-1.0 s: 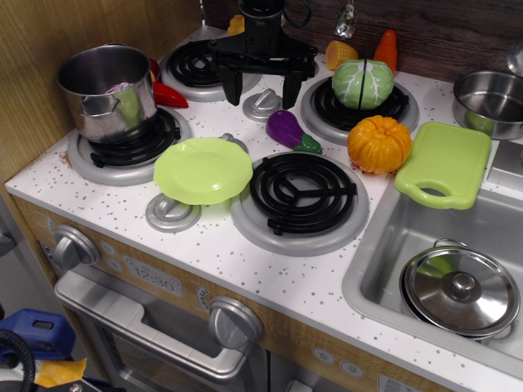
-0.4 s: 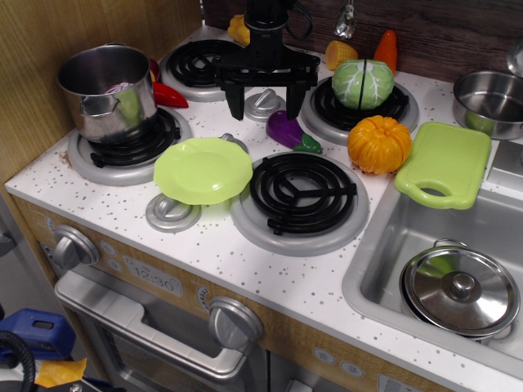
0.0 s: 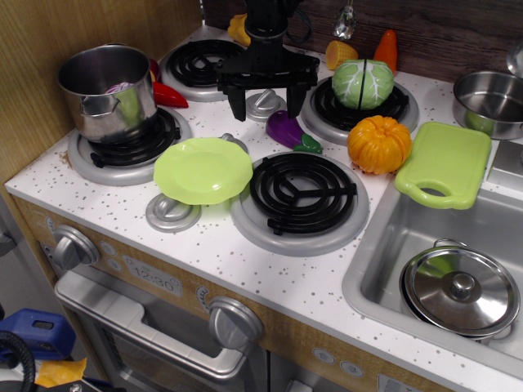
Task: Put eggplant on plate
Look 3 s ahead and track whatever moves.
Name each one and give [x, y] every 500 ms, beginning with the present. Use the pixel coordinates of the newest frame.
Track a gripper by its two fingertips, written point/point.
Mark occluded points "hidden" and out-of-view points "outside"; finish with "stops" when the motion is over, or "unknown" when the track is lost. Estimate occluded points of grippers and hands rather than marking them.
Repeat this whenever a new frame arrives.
purple toy eggplant: [290, 132] [289, 132] [291, 132] [275, 125] [260, 118] [239, 109] [211, 121]
black robot gripper: [242, 121]/[292, 118] [251, 128]/[300, 127] [261, 135]/[307, 132] [248, 122]/[291, 123] [235, 110]/[275, 114] [211, 101]/[256, 103] [181, 114]/[227, 115]

